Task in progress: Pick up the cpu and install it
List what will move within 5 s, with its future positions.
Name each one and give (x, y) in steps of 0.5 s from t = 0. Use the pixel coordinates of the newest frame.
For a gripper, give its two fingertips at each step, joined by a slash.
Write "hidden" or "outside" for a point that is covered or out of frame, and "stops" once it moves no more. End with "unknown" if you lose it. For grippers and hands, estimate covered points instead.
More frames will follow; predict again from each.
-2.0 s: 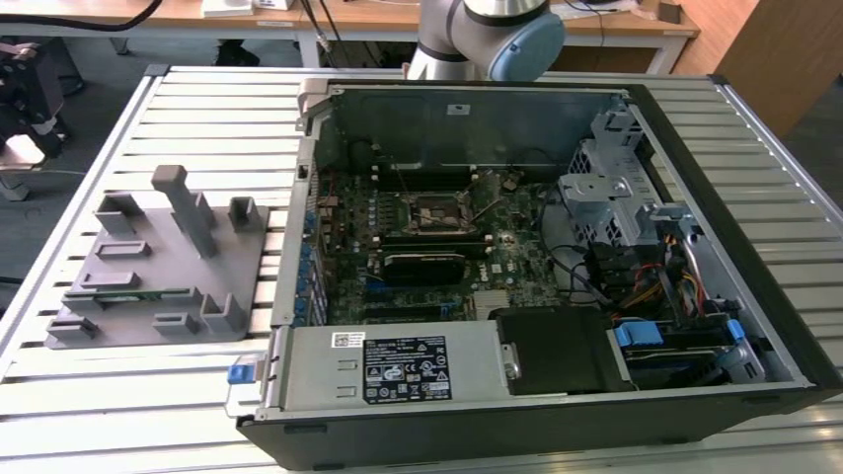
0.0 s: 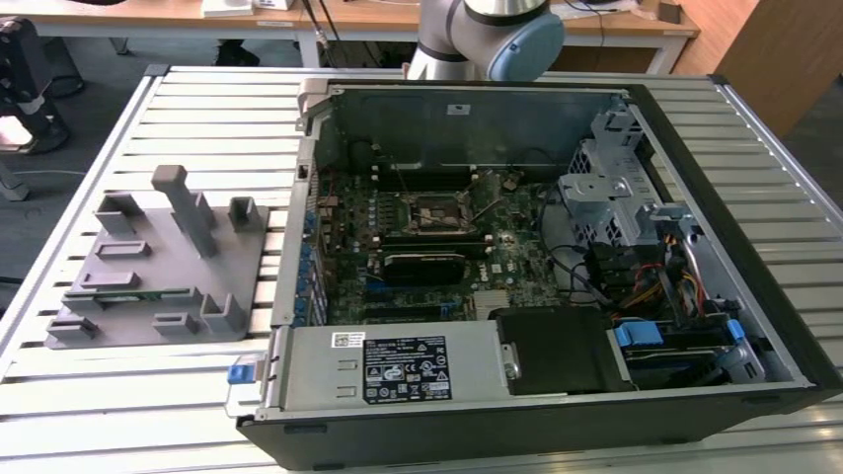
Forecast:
square silver CPU chip: (5, 133) (2, 128) (1, 121) (0, 112) hidden hidden hidden hidden hidden hidden (21, 83)
gripper: (53, 163)/(4, 164) (50, 158)/(0, 160) (45, 152)/outside (39, 144)/outside (33, 136)/outside (27, 127)/outside (20, 118)/outside (23, 116)/outside (39, 116)/outside (55, 116)/(2, 117) (68, 115)/(15, 117)

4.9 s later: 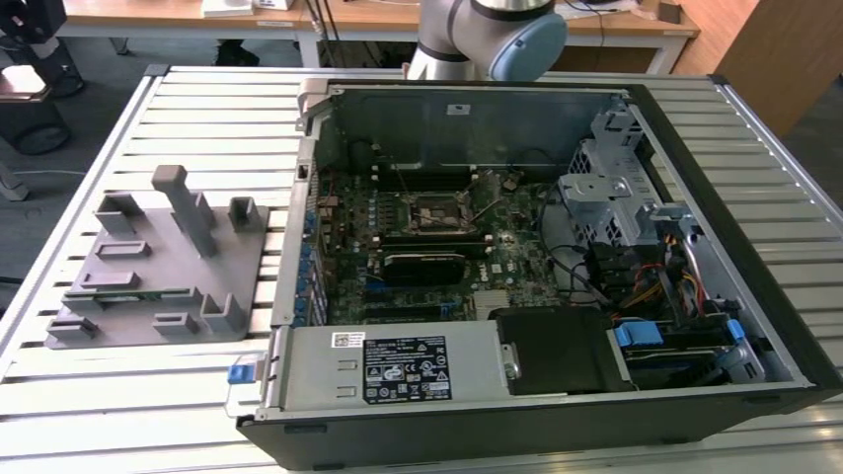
square silver CPU chip: (20, 83) (28, 83) (37, 83) (47, 83) (57, 83) (67, 83) (76, 83) (87, 83) (99, 83) (111, 83) (126, 83)
gripper: (66, 115)/(13, 117) (75, 115)/(23, 116) (86, 115)/(33, 116) (95, 115)/(42, 116) (103, 115)/(50, 116) (110, 114)/(58, 116) (121, 114)/(69, 115) (131, 114)/(79, 115) (141, 114)/(90, 115) (152, 113)/(101, 115) (166, 113)/(115, 114)

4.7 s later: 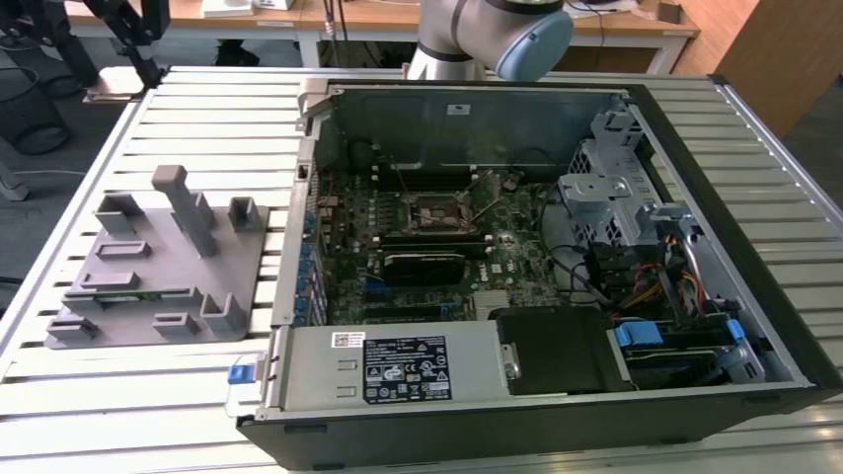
square silver CPU chip: (116, 83) (132, 84) (149, 84) (168, 84) (188, 84) (207, 84) (223, 84) (237, 84) (250, 84) (262, 84) (277, 84)
gripper: (157, 113)/(106, 115) (173, 113)/(122, 114) (186, 113)/(136, 114) (203, 112)/(153, 114) (224, 112)/(174, 113) (241, 112)/(192, 113) (256, 111)/(207, 113) (269, 111)/(220, 112) (281, 111)/(232, 112) (292, 111)/(244, 112) (304, 110)/(255, 112)

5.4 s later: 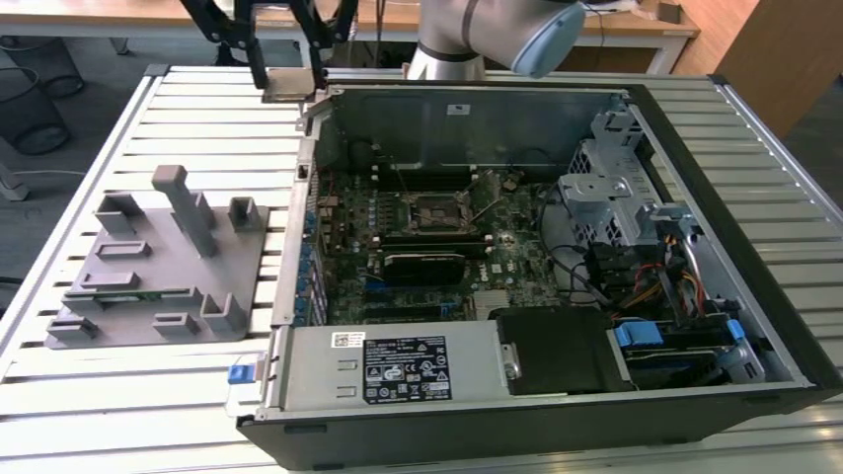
square silver CPU chip: (290, 84) (315, 84) (341, 84) (366, 84) (389, 84) (411, 83) (428, 83) (434, 83) stops
gripper: (318, 110)/(270, 111) (342, 110)/(294, 111) (366, 109)/(319, 110) (389, 108)/(343, 109) (411, 107)/(365, 108) (431, 105)/(385, 107) (447, 104)/(402, 106) (453, 104)/(408, 105) stops

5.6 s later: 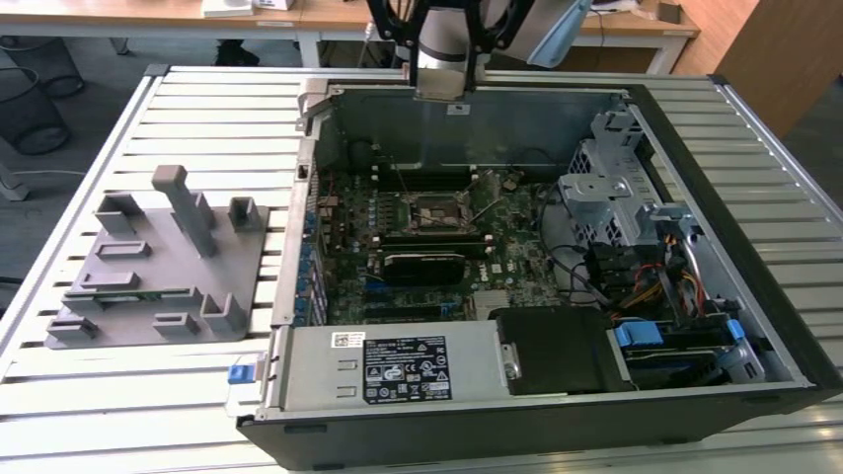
square silver CPU chip: (440, 84) (440, 86) (439, 87) (439, 88) (439, 91) (439, 94) (439, 97) (437, 101) (436, 105) (434, 110) (434, 115)
gripper: (460, 108)/(415, 104) (460, 109)/(416, 104) (460, 111)/(417, 104) (460, 113)/(417, 103) (460, 115)/(418, 103) (459, 118)/(419, 103) (457, 125)/(420, 109) (455, 130)/(420, 113) (453, 133)/(419, 116) (451, 140)/(420, 121) (449, 146)/(421, 125)

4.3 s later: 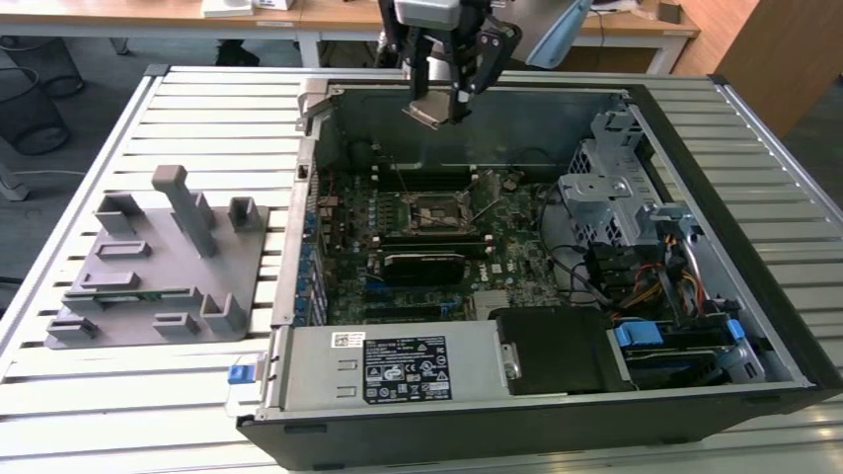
square silver CPU chip: (435, 108) (434, 113) (434, 118) (433, 122) (433, 125) (433, 128) stops
gripper: (452, 137)/(420, 119) (450, 144)/(421, 124) (448, 149)/(422, 128) (445, 154)/(423, 131) (444, 157)/(424, 133) (441, 160)/(426, 135) stops

